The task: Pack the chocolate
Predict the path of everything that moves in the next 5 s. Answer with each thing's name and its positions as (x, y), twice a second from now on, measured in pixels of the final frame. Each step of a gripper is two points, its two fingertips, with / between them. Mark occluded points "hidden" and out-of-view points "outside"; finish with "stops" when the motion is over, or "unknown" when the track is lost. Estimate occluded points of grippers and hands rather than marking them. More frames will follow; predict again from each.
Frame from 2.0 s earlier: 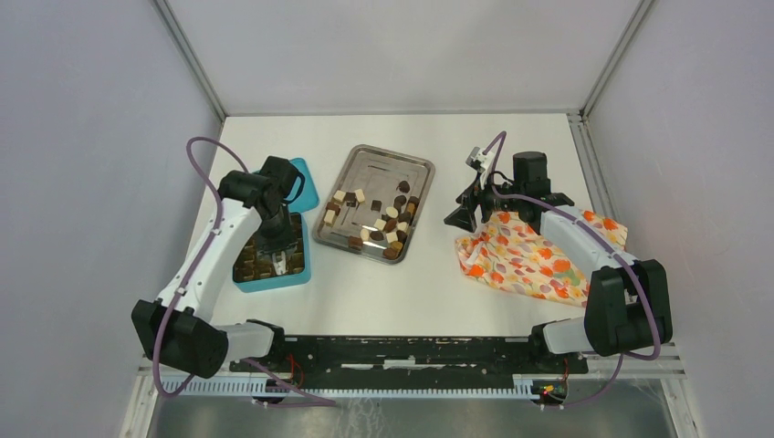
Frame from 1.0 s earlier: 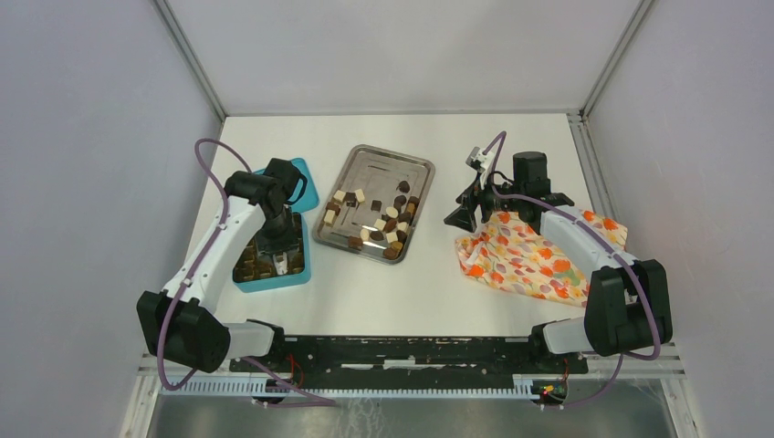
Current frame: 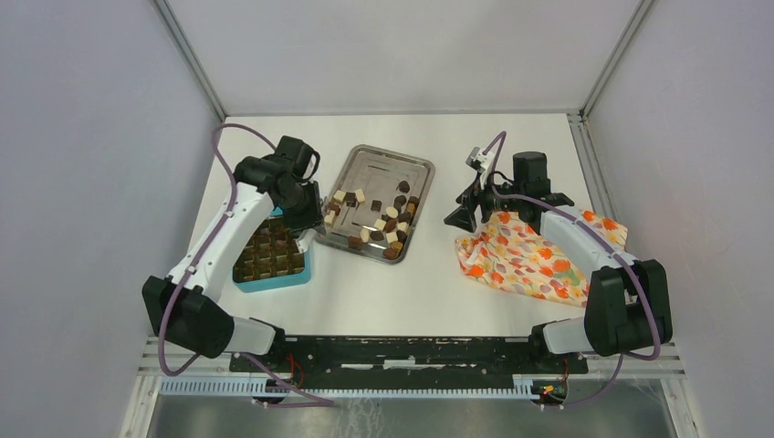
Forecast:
metal tongs: (313, 225) (316, 224) (318, 223) (319, 223) (320, 223) (314, 223) (291, 236) (267, 255) stops
robot's left gripper: (315, 235)/(324, 232) (313, 238)/(324, 237) (313, 236)/(325, 236) (314, 235)/(326, 235) (315, 234)/(327, 234) (314, 230)/(325, 230) (283, 245)/(295, 243) (260, 264)/(272, 261) stops

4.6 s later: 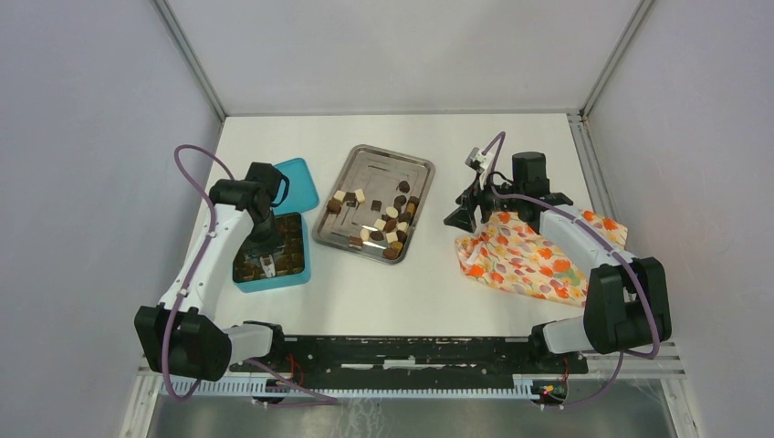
metal tongs: (266, 254) (269, 251) (289, 230) (327, 219) (339, 208) stops
robot's left gripper: (260, 263)/(271, 260) (258, 264)/(272, 261) (287, 239)/(297, 234) (333, 228)/(342, 225) (337, 217)/(347, 215) stops
robot's right gripper: (445, 220)/(456, 201) (445, 220)/(456, 201) (445, 220)/(456, 201) (445, 220)/(456, 201) (445, 220)/(456, 201) (446, 219)/(459, 200) (457, 211)/(476, 196) stops

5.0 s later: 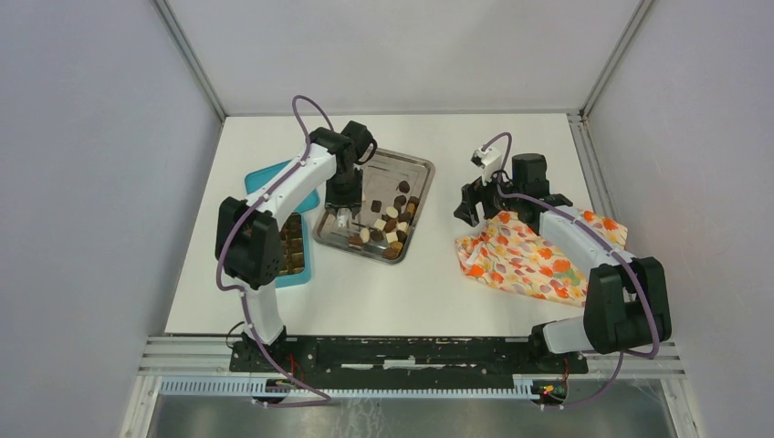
metal tongs: (345, 208) (344, 207) (332, 209) (281, 240) (256, 254) (255, 253) (256, 252) (261, 241) (274, 230) (293, 222) (317, 219)
robot's left gripper: (339, 217)/(353, 217) (340, 217)/(352, 217) (332, 214)/(344, 213) (268, 252)/(281, 248) (248, 268)/(261, 264) (250, 264)/(262, 259) (248, 264)/(263, 259) (258, 248)/(269, 243) (279, 239)/(288, 234) (297, 230)/(305, 225) (322, 229)/(330, 225)
robot's right gripper: (455, 213)/(474, 197) (455, 213)/(474, 197) (455, 213)/(474, 197) (453, 214)/(471, 198) (452, 215)/(470, 199) (452, 215)/(470, 199) (452, 215)/(470, 199) (451, 215)/(469, 199) (448, 218)/(463, 201) stops

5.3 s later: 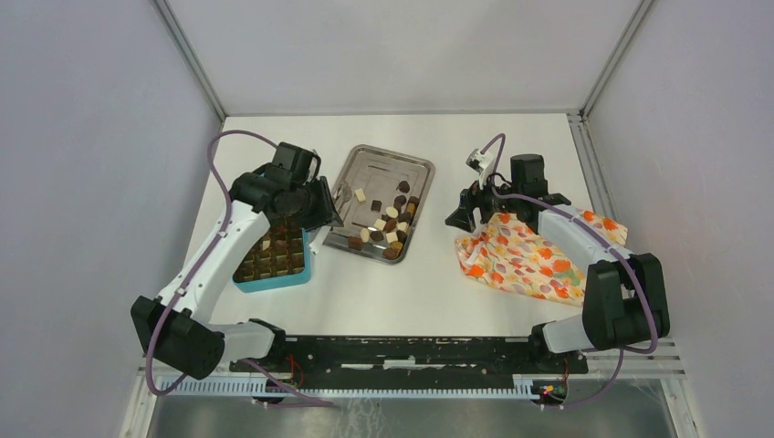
metal tongs: (330, 218) (335, 214) (325, 209) (315, 209) (309, 210) (298, 199) (272, 189) (247, 182) (244, 186) (247, 190) (252, 192)
blue chocolate box: (271, 253) (271, 253) (271, 253) (271, 253) (271, 253) (271, 253) (271, 253) (271, 253) (273, 252) (289, 255) (309, 259)
steel tray of chocolates: (374, 203) (374, 203) (374, 203) (374, 203) (377, 190) (378, 183) stops
white chocolate piece: (265, 244) (265, 244) (265, 244) (265, 244) (265, 244) (265, 244) (265, 244) (265, 244) (267, 244) (281, 249) (300, 256)
brown chocolate piece: (255, 244) (255, 244) (255, 244) (255, 244) (255, 244) (255, 244) hidden hidden hidden hidden (300, 265)
dark square chocolate piece: (376, 206) (376, 206) (376, 206) (376, 206) (379, 193) (380, 186) stops
robot's left gripper: (334, 226)/(342, 224) (338, 222)/(346, 219) (331, 217)/(339, 214) (319, 216)/(327, 214) (312, 217)/(320, 214) (306, 210)/(314, 207) (271, 189)/(280, 185) (251, 187)/(260, 182) (247, 192)/(256, 188) (249, 193)/(258, 189) (255, 197)/(264, 193)
robot's right gripper: (446, 221)/(460, 204) (435, 230)/(445, 210) (397, 259)/(395, 255) (382, 272)/(382, 272) (388, 252)/(388, 250) (384, 240)/(384, 228) (327, 233)/(334, 217) (302, 251)/(316, 242) (304, 247)/(315, 241) (314, 239)/(321, 235) (340, 238)/(344, 235)

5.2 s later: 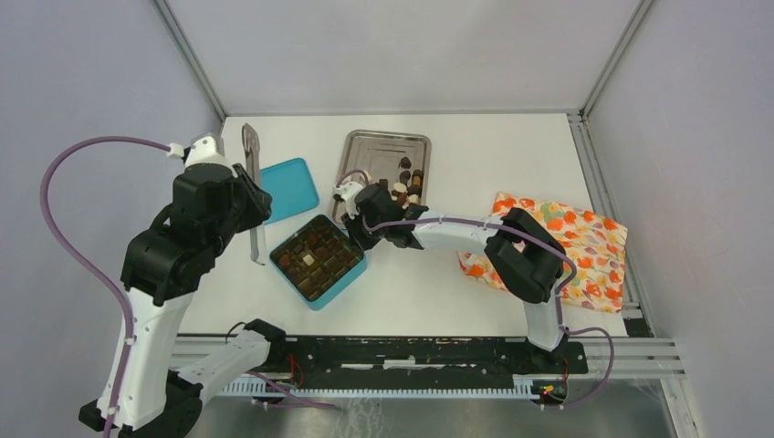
metal tongs: (254, 194) (271, 194) (292, 196) (315, 197) (348, 203) (360, 192) (365, 186) stops
blue chocolate box: (318, 261) (351, 266) (368, 268) (376, 270) stops
white chocolate piece: (308, 259) (341, 267) (358, 271) (365, 272) stops
brown chocolate piece: (300, 265) (336, 274) (354, 279) (360, 281) stops
robot's left gripper: (259, 199)/(269, 195) (273, 196)/(282, 193) (298, 198)/(306, 195) (320, 203)/(328, 200) (352, 210)/(359, 209) (363, 201)/(372, 201) (366, 197)/(378, 198) (367, 199)/(380, 200) (368, 199)/(380, 201) (369, 203)/(380, 204) (366, 195)/(377, 196)
robot's right gripper: (353, 240)/(356, 237) (380, 236)/(381, 234) (400, 237)/(401, 234) (397, 228)/(400, 211) (440, 194)/(446, 175) (456, 209)/(465, 193) stops

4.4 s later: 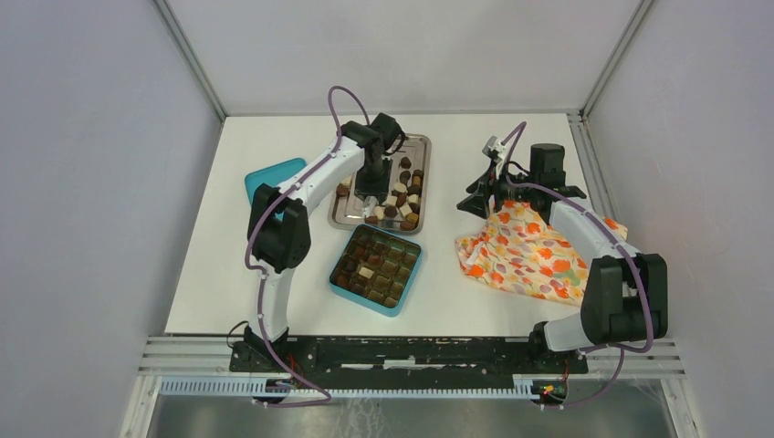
metal tongs: (373, 190) (369, 185) (358, 208) (354, 230) (362, 250) (365, 258) (365, 258) (365, 258) (365, 255) (356, 226) (350, 206)
dark square chocolate piece: hidden hidden hidden (384, 207) (394, 231) (397, 243) stops
robot's left gripper: (369, 203)/(380, 204) (367, 197)/(378, 198) (356, 209)/(368, 209) (358, 240)/(369, 241) (360, 260)/(371, 263) (360, 265)/(371, 269) (360, 265)/(371, 268) (358, 265)/(370, 269) (358, 264)/(370, 268) (355, 238)/(367, 240) (346, 204)/(358, 203)

